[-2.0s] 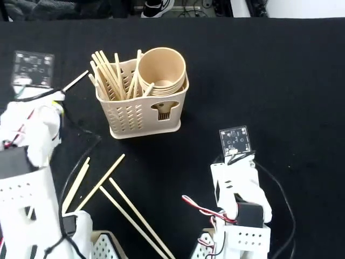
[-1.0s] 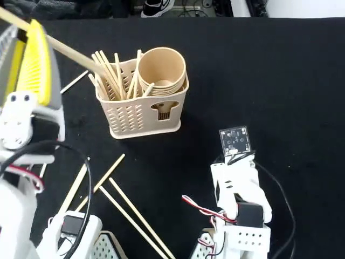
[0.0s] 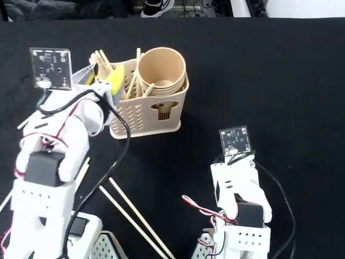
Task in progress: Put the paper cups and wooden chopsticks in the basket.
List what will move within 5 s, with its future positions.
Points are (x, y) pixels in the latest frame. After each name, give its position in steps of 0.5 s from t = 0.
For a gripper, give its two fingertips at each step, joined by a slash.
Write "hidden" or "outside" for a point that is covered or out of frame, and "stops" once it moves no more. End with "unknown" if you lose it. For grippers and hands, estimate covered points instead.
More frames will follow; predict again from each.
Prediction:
wooden chopstick: (20, 181) (20, 181) (20, 181) (21, 181) (27, 185) (30, 184) stops
left gripper: (96, 64)/(122, 64) (44, 108)/(69, 110) (17, 141)/(40, 145) (25, 151)/(44, 158) (35, 156)/(45, 162) (37, 155)/(47, 159) (36, 154)/(47, 156) (38, 156)/(50, 158) stops

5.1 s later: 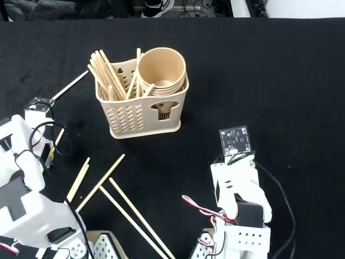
wooden chopstick: (31, 182) (31, 178) (31, 168) (26, 126) (37, 87) (96, 71) (112, 84) (113, 87) stops
wooden chopstick: (43, 174) (40, 171) (38, 167) (33, 162) (52, 188) (52, 188) hidden (52, 188) (52, 188) hidden hidden
wooden chopstick: (64, 204) (64, 204) (64, 204) (64, 204) (64, 204) hidden (64, 204) (64, 204) (57, 203) (72, 164) (86, 124)
left gripper: (40, 155)/(52, 158) (39, 154)/(50, 156) (38, 149)/(46, 151) (30, 115)/(38, 117) (39, 89)/(48, 88) (92, 70)/(101, 66) (69, 98)/(103, 99) (51, 159)/(74, 162) (65, 170)/(74, 174) (73, 135)/(83, 137) (82, 101)/(91, 101)

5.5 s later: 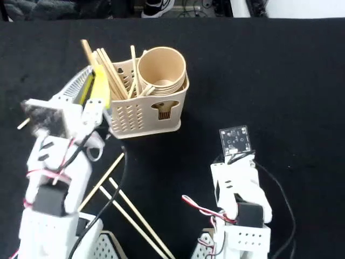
wooden chopstick: hidden hidden hidden (52, 188) (49, 173) (46, 158) (49, 143) (74, 125) (99, 107) (114, 96) (114, 96)
wooden chopstick: (100, 85) (86, 60) (107, 65) (129, 101) stops
left gripper: (91, 66)/(100, 65) (75, 47)/(86, 45) (99, 49)/(106, 48) (66, 93)/(98, 94) (57, 109)/(80, 110) (48, 126)/(63, 126) (44, 136)/(53, 136) (57, 119)/(74, 120) (70, 102)/(96, 104) (75, 115)/(103, 119) (68, 173)/(90, 179)

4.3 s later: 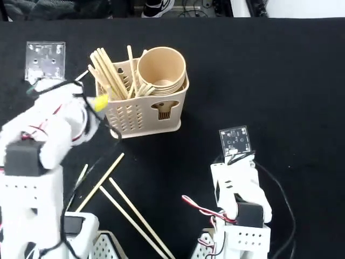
wooden chopstick: (64, 212) (64, 212) (62, 212) (55, 185) (65, 134) (87, 78) (106, 77) (113, 93) (113, 94) (113, 91) (113, 89)
left gripper: (78, 92)/(108, 94) (71, 150)/(95, 155) (74, 174)/(88, 179) (65, 160)/(73, 163) (61, 114)/(69, 115) (71, 54)/(80, 53) (89, 48)/(108, 46) (96, 98)/(119, 98) (93, 161)/(112, 165) (102, 165)/(114, 170) (100, 166)/(108, 170)

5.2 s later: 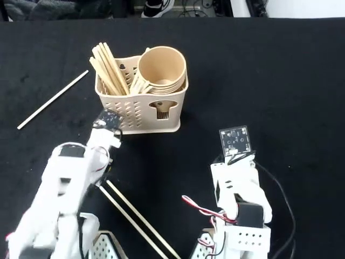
wooden chopstick: (82, 192) (75, 156) (53, 70) (115, 58) (105, 122) (99, 126) (94, 130) (91, 133) (90, 135) (81, 142) (68, 101)
wooden chopstick: (144, 220) (144, 220) (144, 220) (144, 220) (144, 220) (144, 220) (144, 220) (144, 220) (144, 220) (141, 224) (137, 226)
left gripper: (98, 166)/(105, 169) (76, 123)/(84, 124) (39, 62)/(50, 58) (111, 53)/(119, 50) (103, 70)/(128, 70) (88, 92)/(101, 99) (72, 114)/(75, 129) (65, 122)/(65, 137) (64, 121)/(65, 132) (63, 121)/(66, 128) (48, 70)/(52, 77)

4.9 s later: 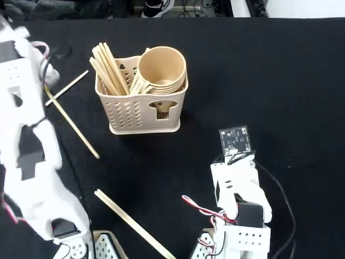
wooden chopstick: (63, 112) (88, 54) (106, 43) (120, 80) (126, 99) stops
wooden chopstick: (53, 100) (53, 100) (53, 100) hidden hidden (53, 100) (51, 103) (50, 106) (48, 104) (48, 84) (47, 64)
left gripper: (43, 82)/(46, 90) (69, 23)/(76, 26) (92, 16)/(100, 15) (81, 47)/(100, 45) (61, 68)/(85, 68) (53, 79)/(71, 82) (53, 83)/(67, 86) (53, 86)/(63, 89) (52, 86)/(58, 89) (47, 71)/(54, 72) (42, 57)/(50, 56)

